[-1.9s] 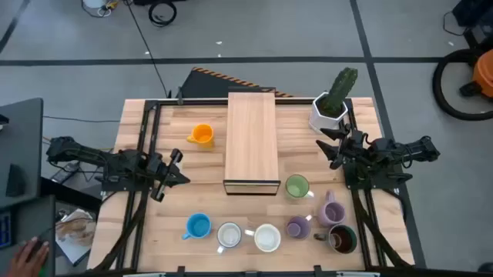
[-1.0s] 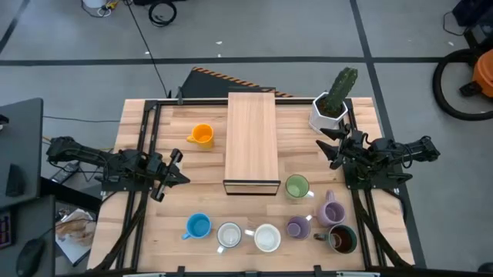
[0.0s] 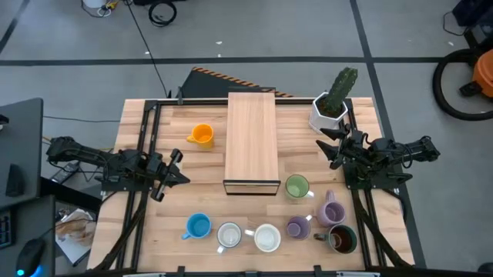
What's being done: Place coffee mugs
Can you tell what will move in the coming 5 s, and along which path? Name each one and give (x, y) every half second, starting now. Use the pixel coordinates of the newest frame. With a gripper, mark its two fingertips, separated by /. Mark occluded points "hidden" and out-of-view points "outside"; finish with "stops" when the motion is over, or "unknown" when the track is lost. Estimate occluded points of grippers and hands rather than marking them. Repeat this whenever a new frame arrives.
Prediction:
green mug with white handle: (297, 187) (297, 187) (297, 187) (297, 187) (297, 187) (297, 187) (297, 187) (297, 186) (297, 185) (297, 184) (300, 172)
robot's left gripper: (190, 181)/(190, 181) (181, 173)/(181, 173) (185, 158)/(185, 158) (186, 154)/(186, 154) (190, 138)/(190, 138) (193, 146)/(193, 146) (192, 143)/(193, 148) (192, 141)/(193, 147) (193, 144)/(193, 150) stops
robot's right gripper: (316, 140)/(320, 129) (318, 137)/(321, 128) (322, 132)/(323, 124) (315, 137)/(319, 127) (300, 151)/(305, 141) (294, 174)/(299, 163) (294, 193)/(298, 181) (296, 201)/(299, 191) (298, 197)/(299, 192) (303, 193)/(303, 191) (307, 175)/(307, 174)

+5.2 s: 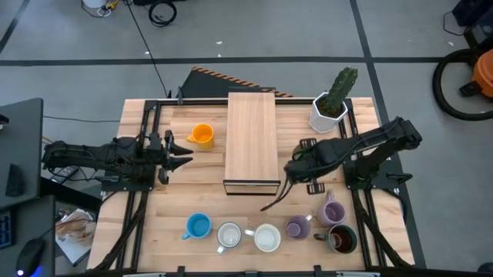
green mug with white handle: (301, 164) (295, 134) (281, 118) (275, 105) (270, 99) (273, 100) (271, 99) (272, 103) (271, 103) (268, 106) (267, 103)
robot's right gripper: (305, 168)/(305, 166) (301, 142)/(300, 141) (287, 126)/(286, 125) (280, 114)/(279, 113) (277, 108)/(277, 107) (279, 111)/(278, 109) (277, 110)/(276, 108) (278, 113)/(277, 111) (277, 114)/(275, 111) (273, 114)/(271, 109) (273, 109)/(271, 104)

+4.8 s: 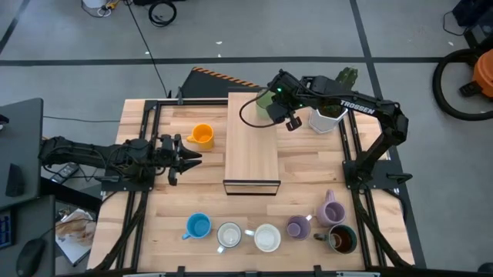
green mug with white handle: (267, 105) (267, 100) (267, 98) stops
robot's left gripper: (202, 156)/(202, 161) (202, 156)/(202, 161) (202, 156)/(202, 161) (202, 156)/(202, 161) (202, 156)/(202, 161) (201, 149)/(201, 153) (201, 150)/(201, 155) (199, 142)/(200, 147) (198, 136)/(200, 141) (202, 143)/(204, 147) (204, 140)/(206, 144)
robot's right gripper: (274, 111)/(271, 106) (272, 108)/(270, 103) (271, 103)/(270, 98) (273, 102)/(271, 97) (272, 101)/(271, 96) (271, 102)/(270, 97) (272, 102)/(270, 96) (272, 105)/(270, 94) (279, 115)/(281, 104) (280, 150)/(281, 139) (279, 157)/(281, 147)

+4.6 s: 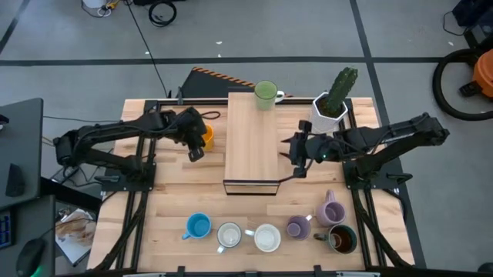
yellow mug: (202, 136) (202, 136) (203, 135) (204, 128) (205, 119) (217, 103) (230, 97) (233, 98) stops
robot's left gripper: (203, 141)/(205, 145) (204, 140)/(205, 144) (208, 139)/(210, 143) (208, 142)/(209, 145) (206, 134)/(206, 135) (219, 104)/(219, 105) (235, 107)/(235, 108) (236, 105)/(236, 106) (235, 105)/(236, 107) (236, 103)/(237, 107) (241, 103)/(242, 107)

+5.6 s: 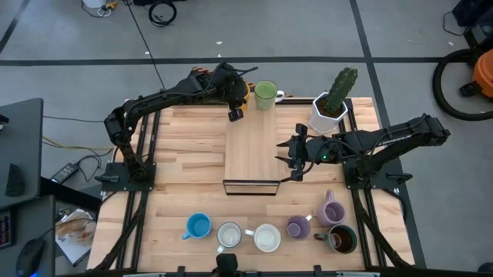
robot's left gripper: (245, 97)/(246, 101) (245, 95)/(246, 100) (244, 92)/(244, 96) (236, 127)/(235, 131) (230, 129)/(230, 133) (223, 135)/(224, 140) (221, 140)/(222, 144) (222, 163)/(221, 168) (201, 208)/(201, 212) (200, 231)/(201, 236) (204, 231)/(206, 236)
robot's right gripper: (275, 157)/(276, 146) (275, 153)/(277, 143) (273, 144)/(276, 134) (275, 126)/(279, 117) (273, 113)/(278, 105) (270, 109)/(275, 102) (269, 108)/(274, 101) (275, 130)/(279, 121) (285, 144)/(289, 135) stops

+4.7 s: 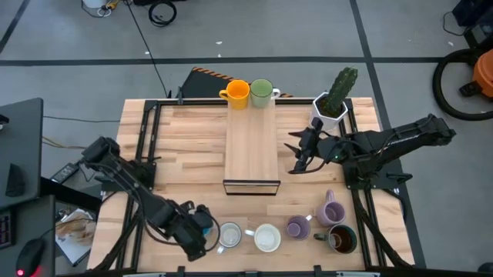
blue mug: (198, 226) (198, 226) (196, 222) (194, 214) (194, 180) (208, 142) (224, 126) (238, 121) stops
robot's left gripper: (202, 232)/(203, 237) (204, 231)/(206, 236) (204, 232)/(206, 236) (197, 224)/(198, 225) (195, 191)/(194, 192) (204, 147)/(204, 148) (229, 133)/(229, 134) (235, 127)/(235, 129) (232, 124)/(232, 125) (231, 126)/(231, 127) (235, 123)/(233, 127)
robot's right gripper: (284, 143)/(288, 133) (283, 141)/(287, 131) (283, 142)/(287, 133) (282, 143)/(286, 134) (281, 148)/(285, 138) (278, 158)/(281, 148) stops

